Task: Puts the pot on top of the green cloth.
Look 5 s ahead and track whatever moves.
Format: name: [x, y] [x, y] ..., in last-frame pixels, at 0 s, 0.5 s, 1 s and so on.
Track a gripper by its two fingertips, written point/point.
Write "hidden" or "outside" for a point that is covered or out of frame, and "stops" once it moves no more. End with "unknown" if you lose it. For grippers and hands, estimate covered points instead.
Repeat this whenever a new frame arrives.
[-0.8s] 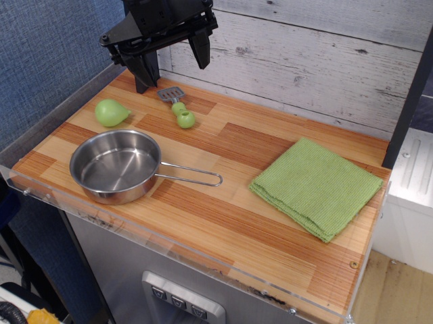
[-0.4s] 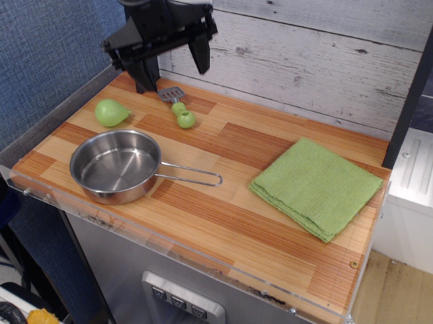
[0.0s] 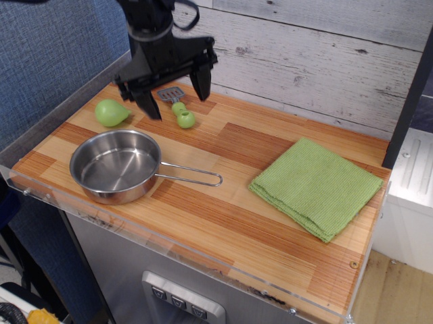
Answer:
steel pot with wire handle: [119, 167] [119, 167] [119, 167] [111, 170] [106, 172] [129, 157] [163, 144] [217, 136] [265, 139] [293, 158] [298, 174]
black robot gripper: [158, 119]/[204, 100] [147, 165]/[192, 145] [131, 186]/[176, 167] [139, 176]/[162, 167] [143, 171]/[154, 168] [164, 156]/[174, 154] [197, 145]/[208, 145] [251, 142]/[262, 144] [298, 151]/[310, 154] [324, 175]/[338, 179] [325, 204]/[342, 210]

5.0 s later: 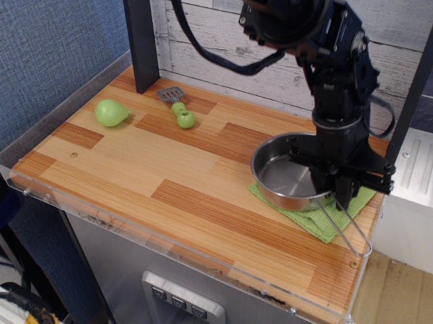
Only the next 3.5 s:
black robot gripper: [325, 204]/[342, 210] [307, 195]/[346, 206] [298, 174]/[352, 188] [297, 144]/[353, 156] [291, 120]/[349, 130] [288, 111]/[348, 120] stops

